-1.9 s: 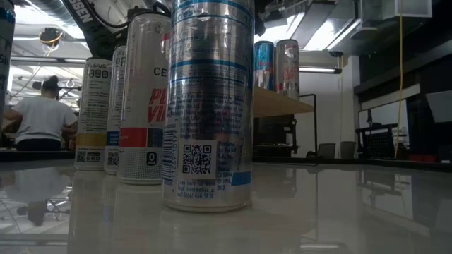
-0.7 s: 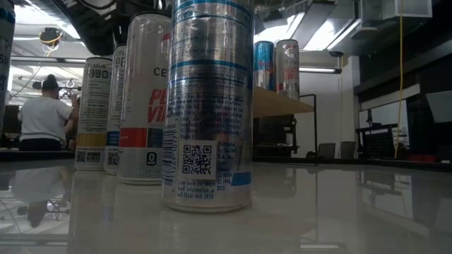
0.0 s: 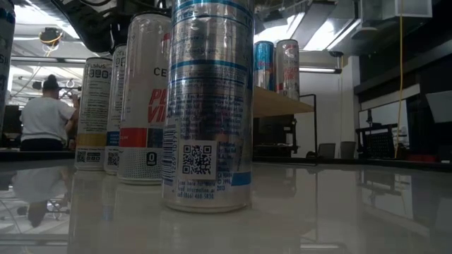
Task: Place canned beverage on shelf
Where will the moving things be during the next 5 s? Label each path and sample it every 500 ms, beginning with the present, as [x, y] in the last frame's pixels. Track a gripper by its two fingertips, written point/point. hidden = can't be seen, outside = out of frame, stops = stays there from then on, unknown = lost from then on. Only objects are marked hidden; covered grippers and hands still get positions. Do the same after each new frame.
robot's left gripper: [220, 58]/[222, 45] [220, 56]/[221, 46] [230, 47]/[233, 38] [246, 56]/[251, 48] [251, 67]/[257, 60] [249, 70]/[256, 62] [248, 71]/[256, 62] [248, 71]/[257, 61] [248, 66]/[258, 54] [248, 45]/[256, 32] [243, 28]/[250, 12]
robot's right gripper: outside [322, 3]/[312, 29] [314, 21]/[305, 43] stops

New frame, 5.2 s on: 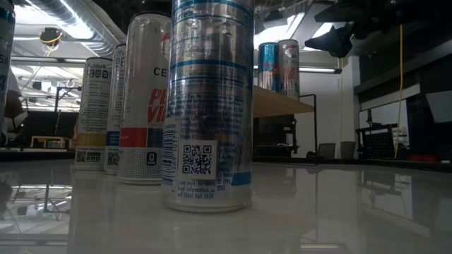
robot's left gripper: [241, 41]/[248, 26] [236, 53]/[242, 38] [234, 42]/[241, 26] [230, 18]/[238, 2] [241, 32]/[251, 19] [243, 46]/[253, 33] [245, 55]/[256, 46] [243, 61]/[253, 53] [249, 56]/[254, 49] [250, 51]/[251, 41] [250, 49]/[248, 39]

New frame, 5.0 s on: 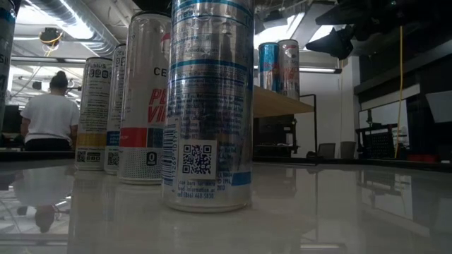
robot's left gripper: [250, 49]/[248, 39] [251, 50]/[250, 41] [250, 54]/[250, 42] [250, 55]/[251, 43] [252, 55]/[255, 45] [249, 59]/[257, 52] [249, 59]/[255, 54] [250, 57]/[251, 49] [247, 58]/[245, 53] [250, 57]/[248, 52] [247, 64]/[247, 59]

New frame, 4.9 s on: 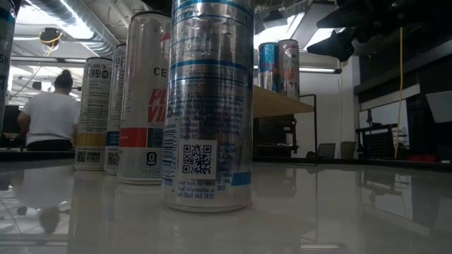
robot's left gripper: [249, 62]/[247, 57] [245, 66]/[250, 57] [244, 66]/[253, 57] [244, 65]/[254, 57] [246, 63]/[252, 59] [246, 62]/[247, 55] [242, 65]/[243, 60] [242, 66]/[244, 59] [242, 66]/[244, 59] [246, 48]/[249, 39] [236, 31]/[240, 21]

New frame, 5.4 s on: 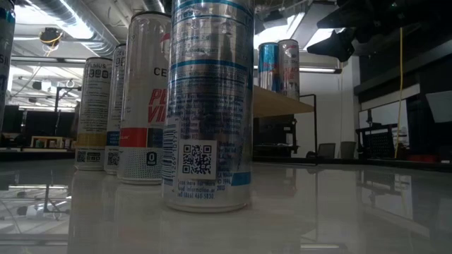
robot's left gripper: [209, 55]/[211, 45] [217, 78]/[219, 74] [228, 71]/[231, 68] [236, 63]/[239, 60] [239, 59]/[243, 56] [239, 59]/[243, 55] [216, 44]/[220, 36] [198, 48]/[201, 39] [195, 53]/[201, 40] [184, 61]/[192, 47] [188, 51]/[193, 22]

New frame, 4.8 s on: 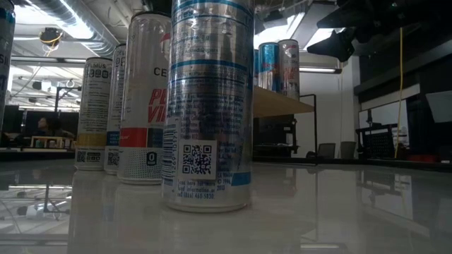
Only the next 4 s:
white Celsius Peach Vibe can: [150, 99] [150, 99] [150, 99] [150, 99] [150, 99] [150, 99] [150, 99] [148, 97] [142, 84]
robot's left gripper: [186, 59]/[192, 38] [190, 34]/outside [183, 3]/outside [175, 20]/outside [171, 29]/outside [166, 62]/[144, 39] [169, 81]/[147, 67] [164, 82]/[145, 66] [155, 77]/[140, 63]
robot's right gripper: [317, 28]/[307, 50] [317, 28]/[307, 50] [317, 28]/[307, 50] [317, 29]/[308, 51] [318, 32]/[309, 54] [319, 35]/[310, 56] stops

